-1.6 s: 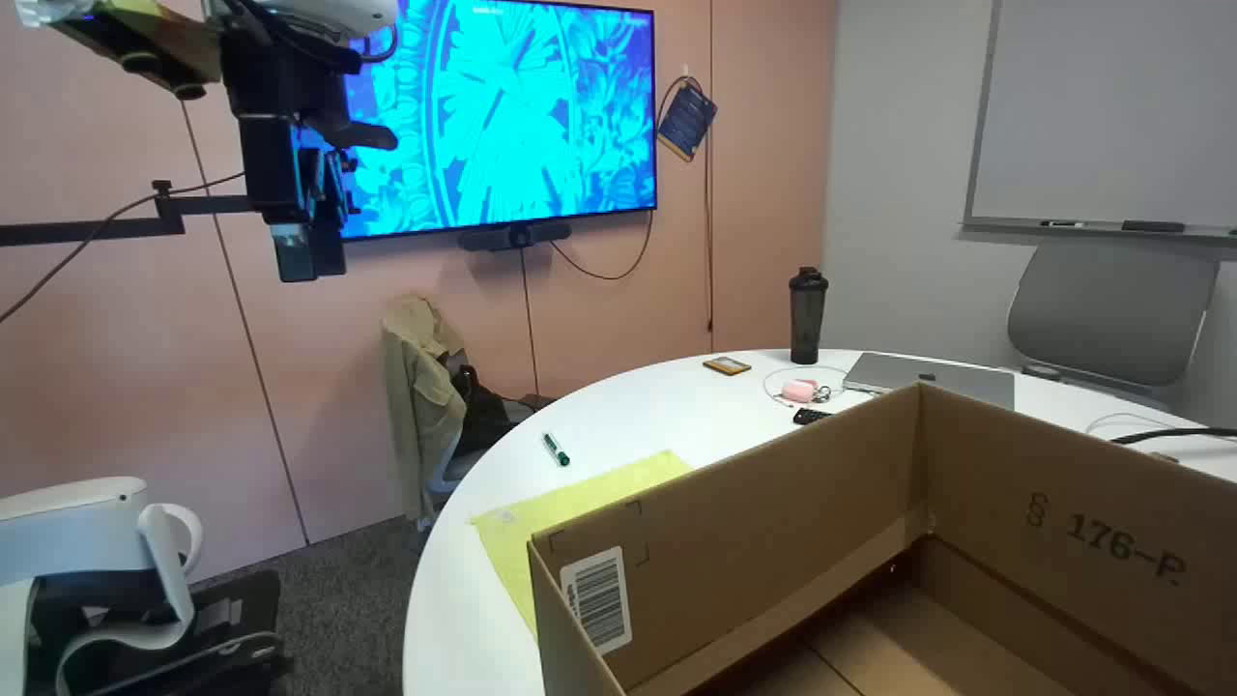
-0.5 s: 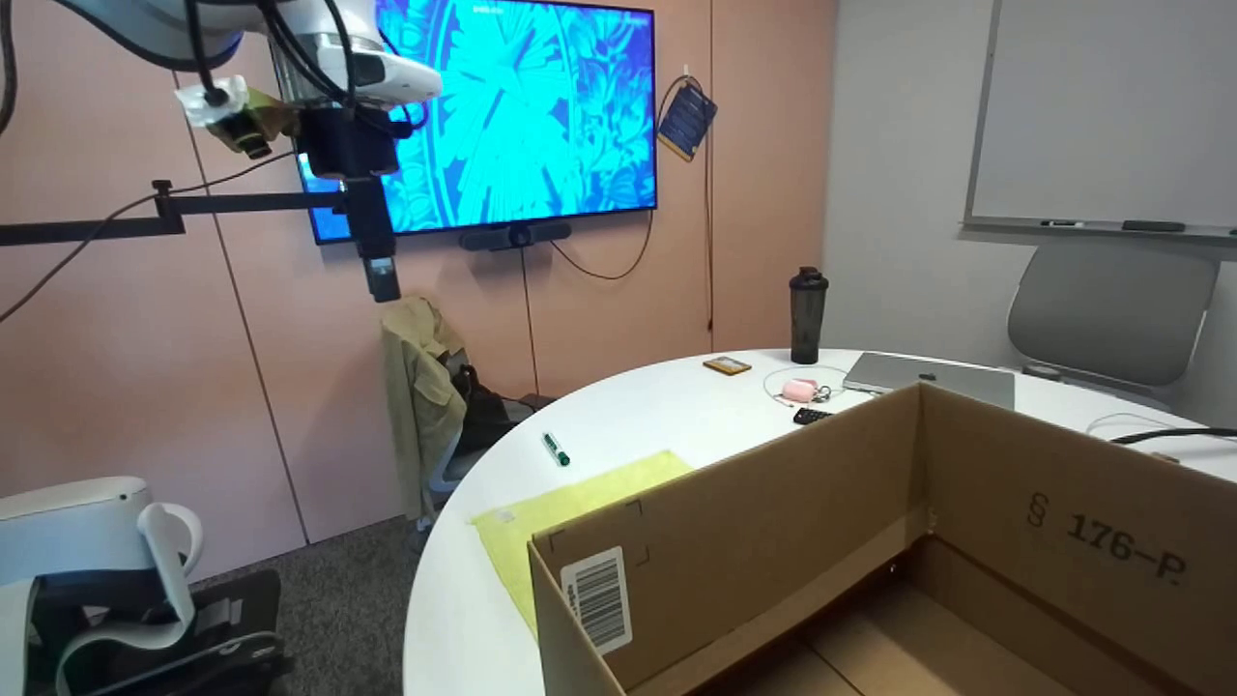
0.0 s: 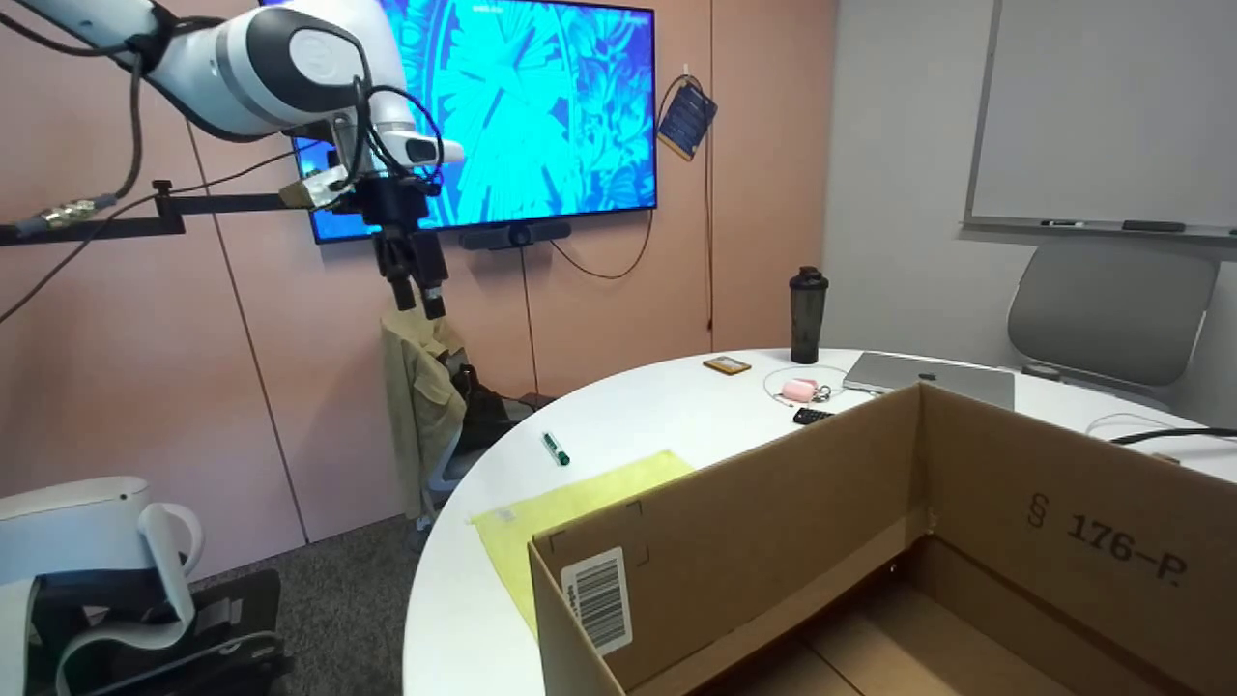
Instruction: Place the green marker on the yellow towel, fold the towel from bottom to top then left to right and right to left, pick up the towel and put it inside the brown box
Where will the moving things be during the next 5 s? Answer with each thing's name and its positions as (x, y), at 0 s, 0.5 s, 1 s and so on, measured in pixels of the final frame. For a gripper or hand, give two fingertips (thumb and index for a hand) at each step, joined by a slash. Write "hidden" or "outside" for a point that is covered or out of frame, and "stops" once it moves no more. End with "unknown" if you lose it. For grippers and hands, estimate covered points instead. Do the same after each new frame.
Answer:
white VR controller: hidden hidden (43, 139) (68, 153) (75, 176) (75, 200) (86, 223) (105, 243) hidden hidden hidden
human hand on the left: outside outside (35, 143)/(93, 139) (61, 160)/(116, 156) (69, 189)/(122, 182) (68, 217)/(116, 209) (75, 237)/(122, 227) (90, 254)/(136, 241) (114, 270)/(157, 258) (135, 282)/(174, 273) outside
gripper: (438, 316)/(411, 309) (466, 337)/(429, 333) (494, 348)/(456, 344) (523, 357)/(485, 352) (539, 373)/(497, 369) (553, 393)/(510, 390) (552, 414)/(506, 414) (555, 426)/(509, 426) (563, 431)/(518, 431) (569, 442)/(524, 445) (585, 447)/(541, 450)

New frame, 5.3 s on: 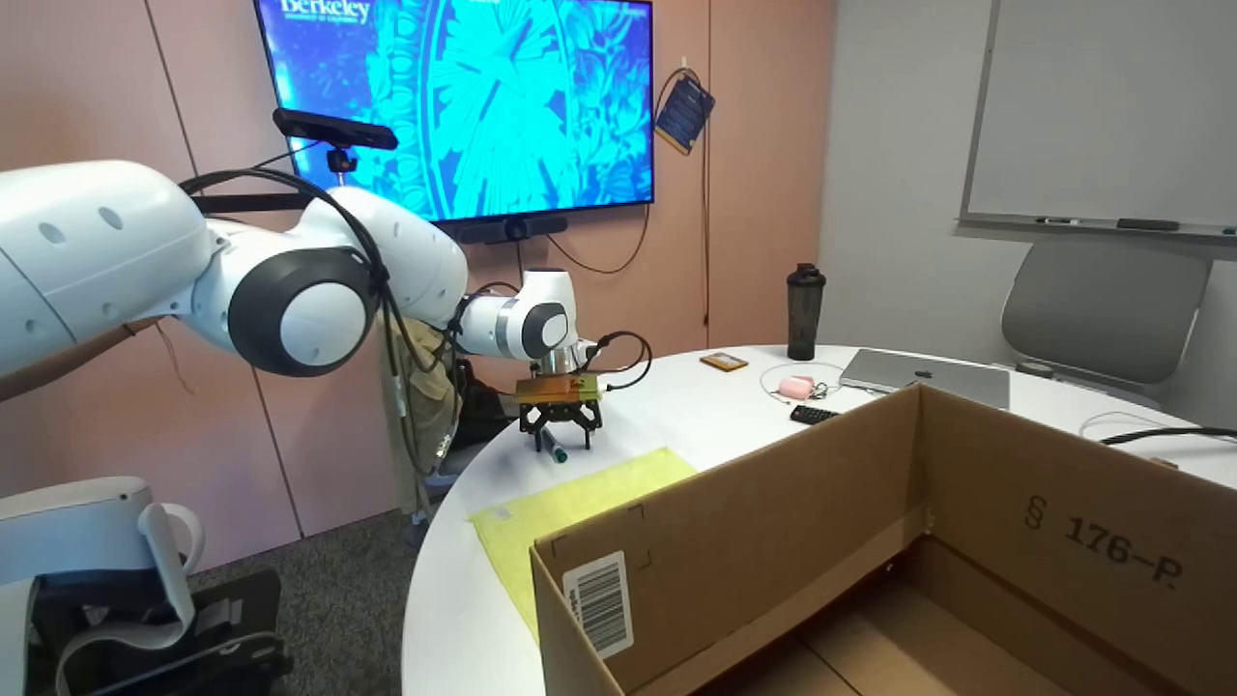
green marker: (553, 447) (553, 447) (553, 447) (553, 447) (553, 447) (555, 447) (559, 442) (564, 431) (572, 412) (584, 371) (588, 343)
human hand on the right: outside outside outside outside outside outside (0, 411)/(5, 417) (1, 418)/(9, 424) (3, 423)/(14, 429) (9, 422)/(22, 429) (14, 421)/(28, 429)
gripper: (588, 447)/(544, 450) (586, 446)/(542, 446) (581, 439)/(536, 435) (584, 434)/(540, 428) (590, 442)/(546, 440) (586, 443)/(544, 443) (572, 447)/(554, 447) (572, 450)/(562, 450) (583, 413)/(574, 414) (598, 363)/(588, 364) (594, 348)/(586, 348)

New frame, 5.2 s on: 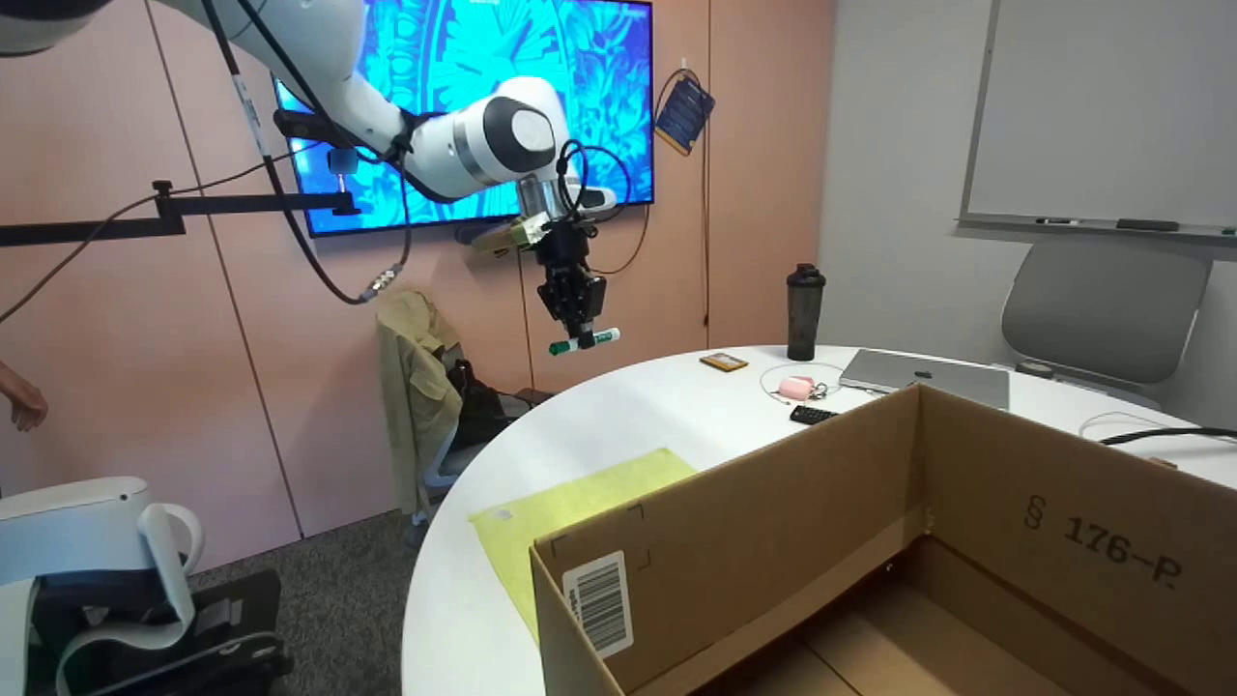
green marker: (584, 340) (573, 359) (557, 387) (541, 414) (547, 449) (578, 479) (602, 500) (613, 515) stops
human hand on the right: (15, 421)/(29, 429) (46, 408)/(58, 415) (75, 396)/(86, 405) (103, 384)/(114, 394) (114, 372)/(126, 383) (107, 368)/(117, 380) (104, 367)/(114, 380) (104, 368)/(114, 381) (104, 369)/(116, 382) (107, 376)/(117, 389) (110, 384)/(121, 398)
gripper: (590, 347)/(583, 347) (577, 369)/(572, 368) (540, 405)/(541, 402) (524, 421)/(529, 417) (538, 458)/(547, 452) (569, 485)/(580, 479) (603, 502)/(613, 496) (615, 518)/(626, 513) (615, 525)/(628, 518) (600, 527)/(640, 506) (589, 511)/(641, 486)

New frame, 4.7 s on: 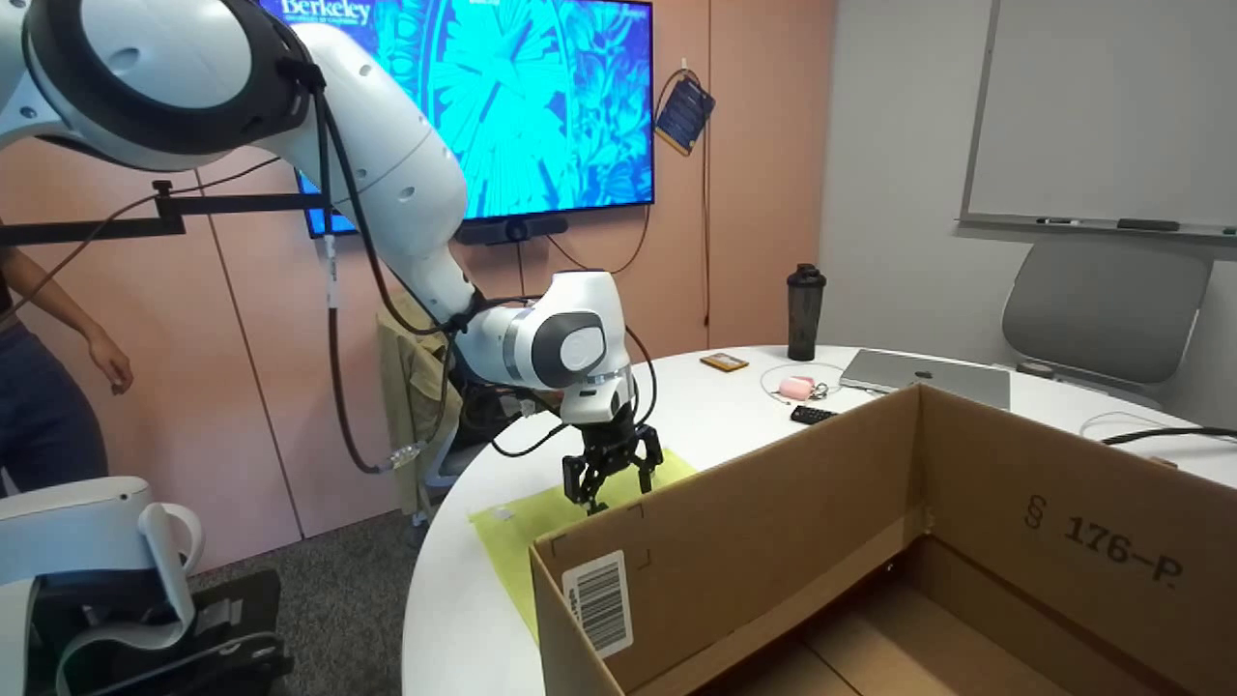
human hand on the right: (108, 379)/(118, 392) (111, 387)/(123, 401) (107, 399)/(120, 412) (75, 436)/(90, 451) (59, 446)/(77, 462) (49, 448)/(69, 464) (46, 449)/(66, 464) (45, 449)/(64, 464) (77, 441)/(94, 456) (118, 432)/(131, 445) (158, 423)/(168, 435)
gripper: (597, 521)/(645, 497) (577, 512)/(632, 488) (539, 546)/(603, 521) (508, 603)/(579, 579) (497, 642)/(570, 620) (505, 670)/(580, 644) (510, 677)/(578, 652) (538, 675)/(563, 665) (548, 667)/(551, 665) (563, 625)/(564, 625) (601, 566)/(602, 565)

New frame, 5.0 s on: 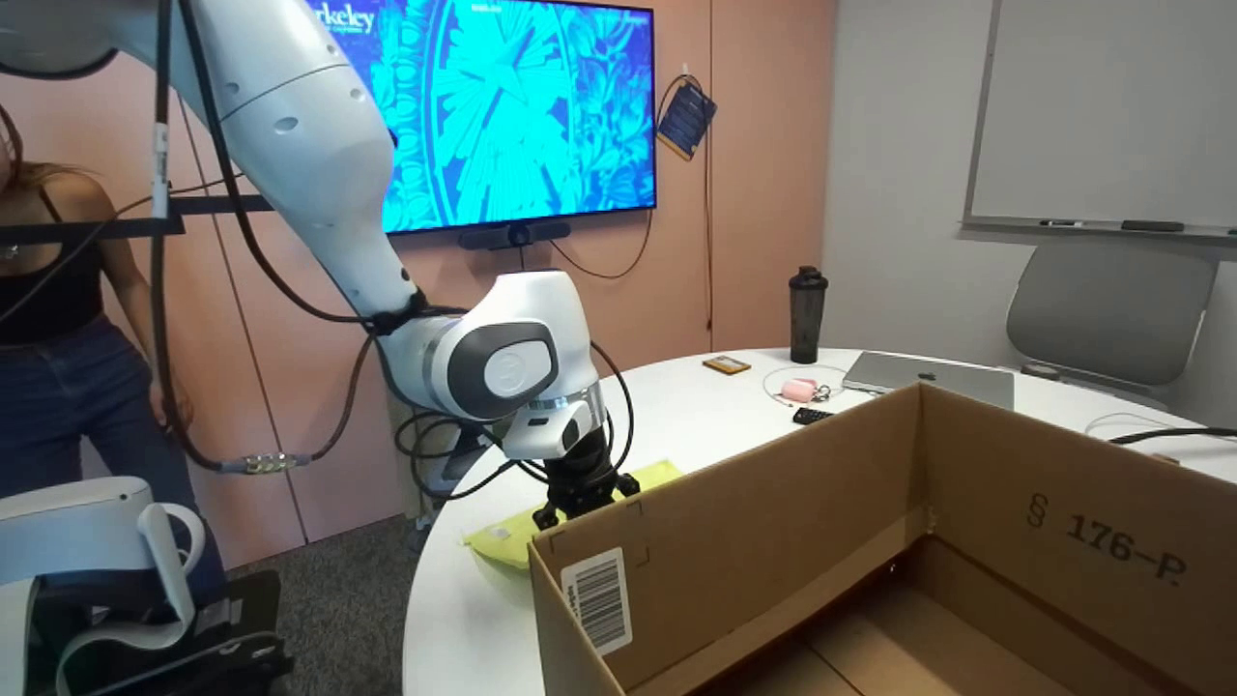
yellow towel: (595, 530) (607, 525) (618, 519) (629, 515) (637, 512) stops
white VR controller: hidden hidden (5, 264) (17, 285) (25, 299) (24, 304) hidden hidden hidden hidden hidden
human hand on the right: (158, 423)/(168, 435) (178, 417)/(188, 430) (196, 411)/(206, 425) (201, 410)/(213, 423) (200, 411)/(213, 424) (199, 412)/(212, 425) (196, 412)/(208, 425) (190, 407)/(204, 421) (138, 412)/(153, 428) (121, 411)/(138, 426) (118, 410)/(135, 425)
gripper: (601, 566)/(602, 565) (640, 520)/(641, 519) (675, 493)/(676, 493) (695, 512)/(696, 511) (715, 524)/(716, 524) (715, 536)/(735, 530) (690, 512)/(740, 493) (660, 453)/(710, 426) (604, 456)/(649, 428) (582, 521)/(620, 487) (591, 546)/(611, 507)

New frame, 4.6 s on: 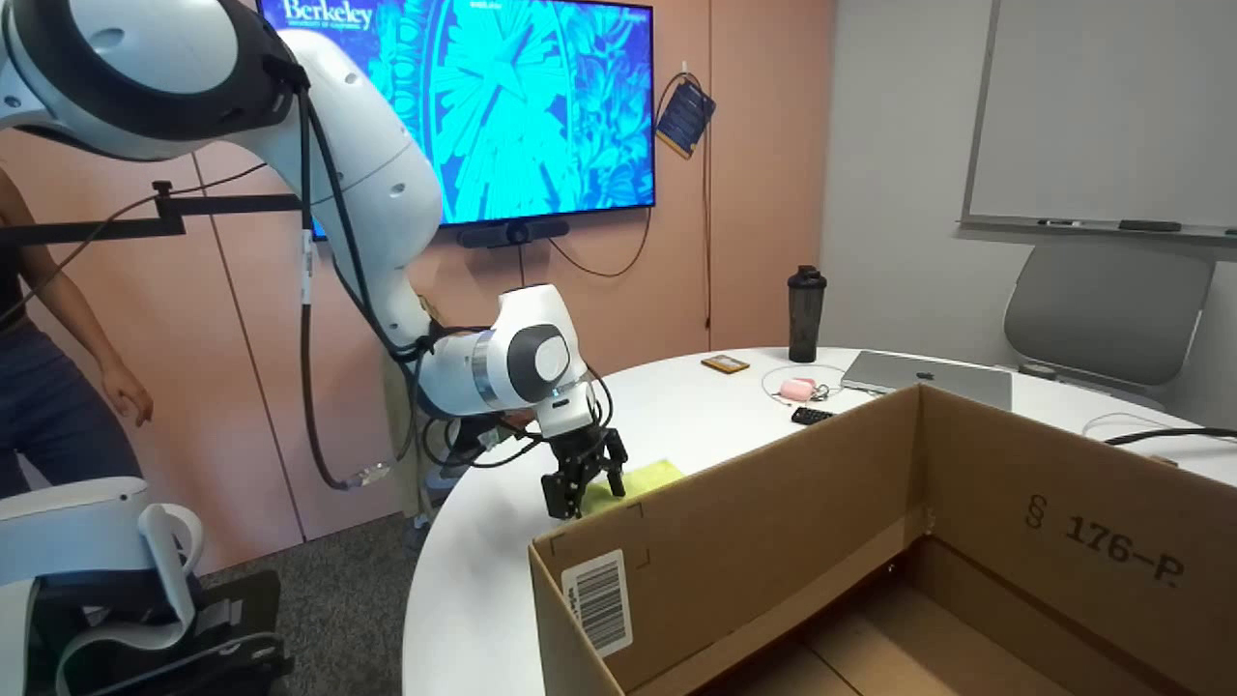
gripper: (583, 532)/(618, 496) (593, 544)/(608, 505) (604, 520)/(595, 487) (591, 512)/(563, 488) (585, 526)/(545, 508) (586, 543)/(543, 525) (588, 542)/(542, 527) (590, 544)/(544, 527) (586, 543)/(553, 528) (575, 533)/(568, 530) (587, 519)/(580, 516)

